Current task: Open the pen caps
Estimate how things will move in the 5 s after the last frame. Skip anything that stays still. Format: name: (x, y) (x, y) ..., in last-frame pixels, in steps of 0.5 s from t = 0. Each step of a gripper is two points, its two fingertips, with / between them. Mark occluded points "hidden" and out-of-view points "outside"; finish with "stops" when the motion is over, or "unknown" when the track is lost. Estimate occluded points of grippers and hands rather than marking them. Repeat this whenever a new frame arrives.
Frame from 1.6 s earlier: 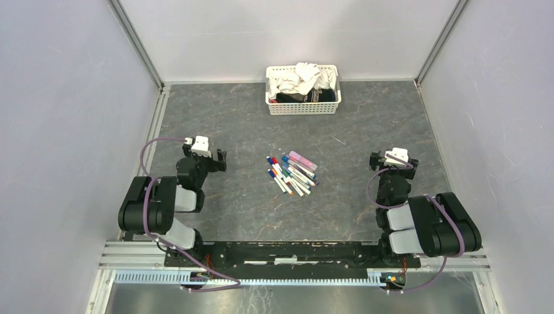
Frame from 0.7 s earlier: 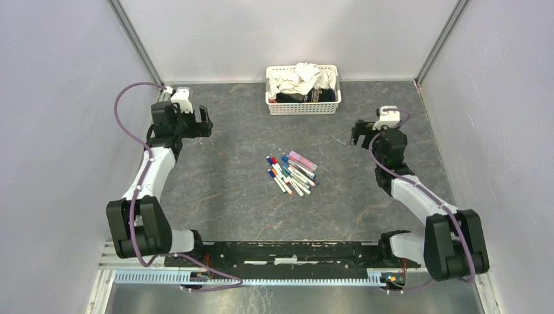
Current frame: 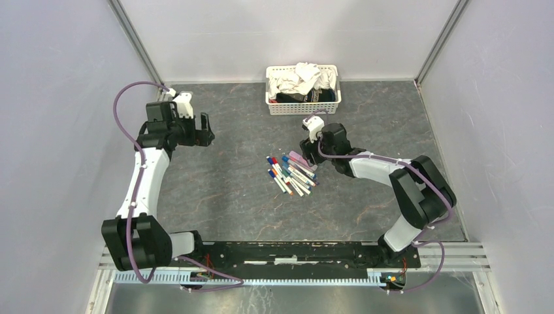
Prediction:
pink highlighter body: (306, 162) (305, 162) (306, 159) (291, 158) (272, 163) (255, 177) (252, 179) (251, 178) (264, 180) (303, 177) (342, 163)
pink highlighter cap: (294, 156) (294, 156) (296, 151) (280, 151) (259, 158) (242, 174) (241, 178) hidden hidden hidden hidden
robot's left gripper: (191, 134)/(213, 136) (195, 137)/(216, 141) (199, 139)/(220, 144) (214, 142)/(230, 154) (231, 147)/(236, 174) (239, 163)/(238, 188) (239, 172)/(238, 178) (239, 171)/(238, 178) (247, 170)/(246, 177) (231, 159)/(230, 165) (236, 166)/(237, 172)
robot's right gripper: (303, 156)/(315, 147) (302, 161)/(312, 153) (305, 165)/(311, 161) (301, 152)/(304, 149) (277, 171)/(278, 167) (256, 185)/(256, 181) (249, 189)/(250, 181) (238, 183)/(238, 181) (250, 182)/(250, 180) (290, 188)/(291, 186) (338, 160)/(340, 160)

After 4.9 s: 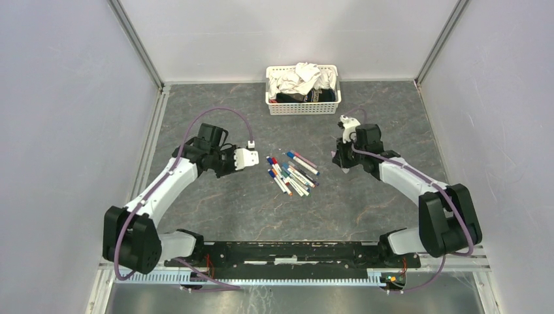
thin red-pink pen: (305, 160) (305, 160) (305, 160) (305, 160) (305, 160) (305, 160) (304, 160) (303, 161) (303, 161) (285, 163) (272, 177)
translucent pink pen cap: (295, 154) (295, 154) (295, 154) (295, 154) (295, 154) (295, 154) (294, 155) (294, 156) (294, 155) (275, 157) (261, 171)
robot's left gripper: (236, 164)/(236, 170) (237, 172)/(238, 177) (238, 168)/(240, 177) (238, 144)/(245, 166) (229, 137)/(240, 159) (227, 144)/(239, 165) (230, 143)/(241, 164) (231, 145)/(241, 166) (235, 147)/(243, 169) (243, 150)/(242, 176) (253, 167)/(244, 187)
robot's right gripper: (333, 160)/(336, 159) (339, 159)/(344, 158) (343, 159)/(356, 157) (307, 145)/(317, 139) (305, 162)/(309, 158) (303, 161)/(309, 157) (305, 165)/(309, 162) (301, 164)/(305, 160) (302, 162)/(302, 162) (288, 161)/(288, 161) (266, 180)/(266, 180)

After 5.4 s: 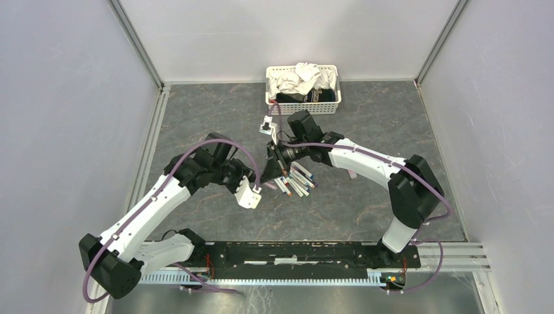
thin red-pink pen: (265, 183) (264, 181) (277, 180) (308, 173) (332, 163) (336, 165) (341, 167) stops
robot's left gripper: (254, 173)/(251, 178) (253, 173)/(252, 174) (252, 165)/(252, 167) (236, 161)/(236, 162) (243, 170)/(243, 171) (241, 170)/(241, 172) (242, 157)/(244, 176) (245, 129)/(252, 153) (239, 124)/(249, 148) (232, 131)/(244, 152) (234, 138)/(245, 158)
robot's right gripper: (260, 180)/(260, 180) (254, 183)/(255, 181) (267, 181)/(267, 181) (303, 174)/(303, 174) (329, 163)/(330, 163) (333, 166)/(334, 165) (337, 166)/(340, 165) (342, 164)/(347, 163) (305, 155)/(312, 151) (297, 167)/(303, 162) (295, 162)/(300, 159)

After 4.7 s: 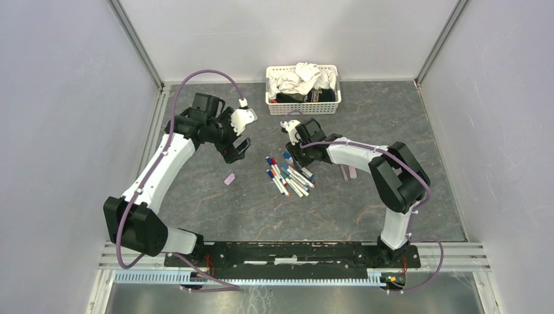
white marker with blue end: (299, 167) (301, 165) (301, 165) (302, 165) (294, 160) (283, 161) (278, 168) (277, 171) (285, 174) (309, 176) (347, 164)
robot's left gripper: (233, 136)/(244, 156) (235, 140)/(245, 160) (234, 142)/(245, 162) (235, 143)/(245, 163) (241, 146)/(246, 169) (251, 154)/(245, 180) (249, 167)/(246, 175) (247, 174)/(246, 176) (238, 162)/(237, 164) (236, 168)/(236, 169) (238, 186)/(238, 187)
robot's right gripper: (295, 164)/(300, 160) (296, 163)/(300, 160) (299, 162)/(303, 160) (302, 166)/(306, 163) (297, 160)/(297, 160) (272, 176)/(272, 176) (265, 179)/(265, 179) (256, 181)/(258, 179) (271, 181)/(271, 181) (305, 170)/(305, 170) (346, 159)/(346, 159)

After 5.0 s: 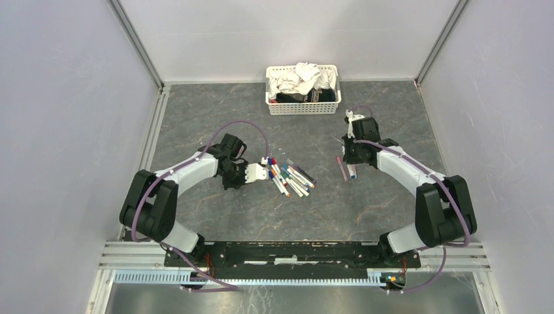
thin red-pink pen: (342, 169) (339, 169) (335, 168) (332, 168) stops
thin dark pen: (304, 173) (304, 173) (304, 173) (304, 173) (304, 173) (304, 173) (307, 172) (301, 171) (283, 168) hidden hidden
clear pen cap: (291, 163) (291, 163) (291, 163) (291, 163) (291, 163) (291, 163) (293, 162) (287, 160) (269, 160) hidden hidden
robot's left gripper: (238, 185)/(238, 186) (239, 172)/(240, 192) (245, 142)/(251, 165) (238, 132)/(247, 154) (230, 127)/(241, 150) (230, 131)/(240, 153) (233, 135)/(243, 157) (242, 150)/(245, 174) (254, 163)/(248, 187) (255, 174)/(253, 180) (252, 177)/(252, 178)
robot's right gripper: (347, 159)/(347, 159) (347, 161)/(347, 161) (345, 164)/(350, 163) (327, 155)/(335, 153) (299, 169)/(303, 166) (302, 171)/(305, 169) (304, 169)/(305, 168) (301, 165)/(301, 165) (271, 177)/(271, 177) (264, 181)/(264, 181) (258, 187)/(259, 186)

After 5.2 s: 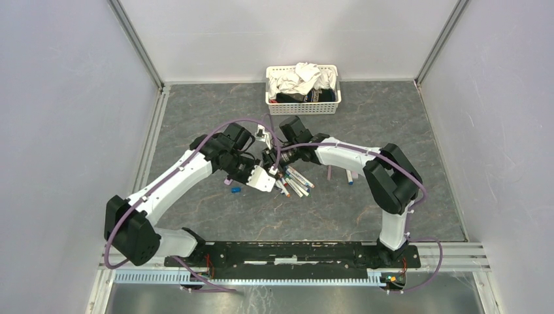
thin dark pen: hidden (292, 180) (356, 153) (363, 164) (347, 163) (340, 165) stops
robot's left gripper: (250, 176)/(250, 176) (231, 159)/(231, 160) (239, 169)/(239, 170) (238, 163)/(241, 176) (233, 123)/(243, 144) (224, 123)/(236, 144) (223, 120)/(236, 141) (226, 116)/(239, 139) (227, 117)/(239, 140) stops
robot's right gripper: (259, 186)/(259, 186) (287, 185)/(287, 185) (358, 152)/(358, 152) (364, 162)/(364, 162) (341, 155)/(341, 155) (336, 164)/(340, 163) (329, 153)/(335, 152) (299, 168)/(304, 165) (300, 173)/(304, 171) (302, 170)/(306, 167) (300, 178)/(304, 175)

